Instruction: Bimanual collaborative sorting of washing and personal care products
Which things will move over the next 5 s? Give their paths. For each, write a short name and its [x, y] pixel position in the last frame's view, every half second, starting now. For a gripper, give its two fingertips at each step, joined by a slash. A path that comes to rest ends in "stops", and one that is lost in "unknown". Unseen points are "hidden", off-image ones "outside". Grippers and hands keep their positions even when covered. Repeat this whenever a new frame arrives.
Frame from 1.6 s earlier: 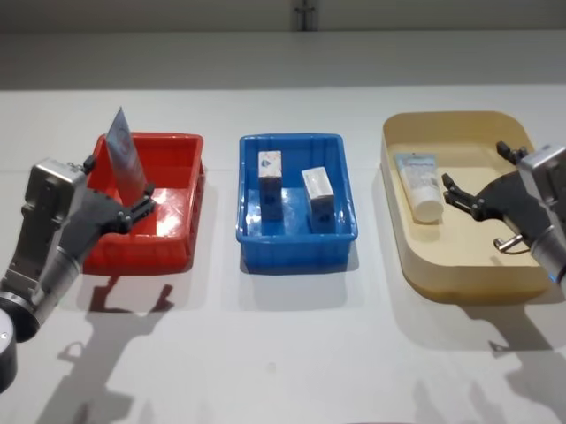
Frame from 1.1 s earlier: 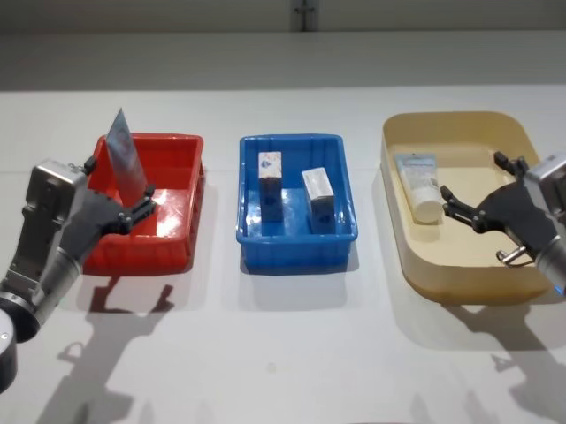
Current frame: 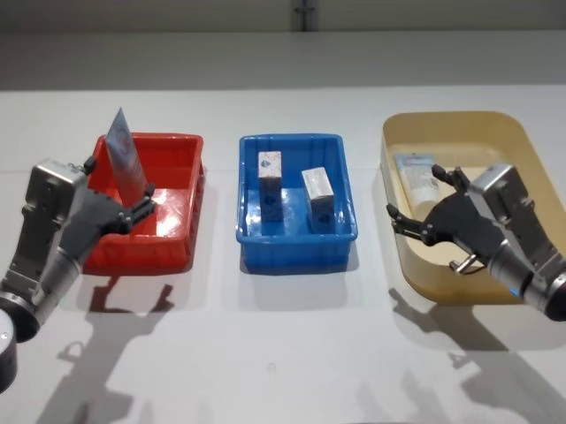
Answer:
right gripper: [389, 207]/[435, 169] [366, 208]/[410, 170] [344, 210]/[386, 172] [331, 214]/[374, 176] [322, 216]/[366, 180] [316, 213]/[357, 179] [307, 205]/[346, 177] [301, 203]/[341, 178] [298, 204]/[339, 180] [295, 204]/[337, 182] [300, 202]/[333, 185]

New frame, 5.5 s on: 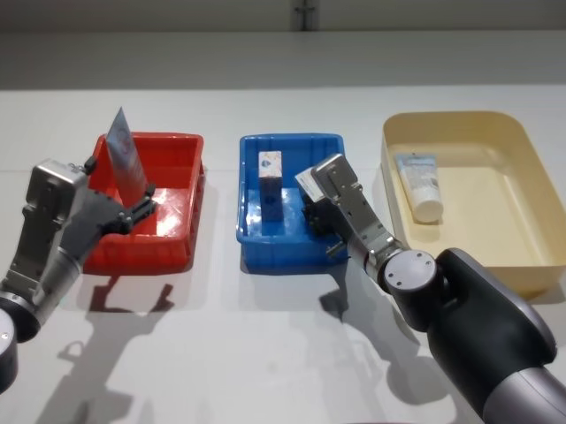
white soap box: [317, 201] [325, 181] [333, 161] [341, 141] [388, 137] [436, 133] [465, 151] [473, 179] [472, 195] [469, 203] [469, 208]
right gripper: [306, 199]/[328, 187] [314, 183]/[337, 171] [321, 166]/[345, 155] [329, 150]/[354, 139] [375, 146]/[402, 138] [422, 143]/[450, 136] [450, 158]/[479, 154] [458, 177]/[487, 174] [458, 185]/[486, 183] [453, 189]/[485, 186] [450, 189]/[488, 185]

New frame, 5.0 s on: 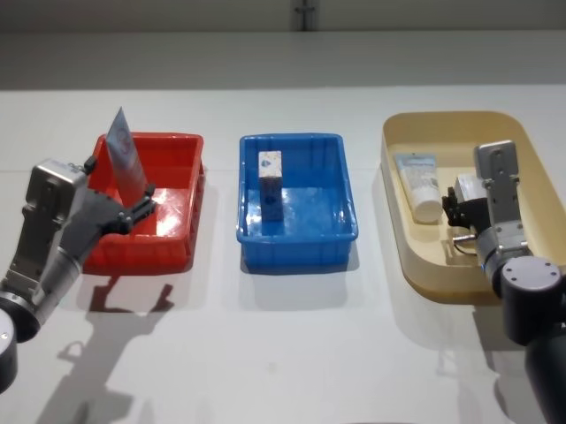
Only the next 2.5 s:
right gripper: [450, 189]/[488, 185] [443, 191]/[498, 184] [448, 188]/[508, 181] [456, 183]/[517, 176] [459, 177]/[521, 170] [458, 170]/[522, 164]

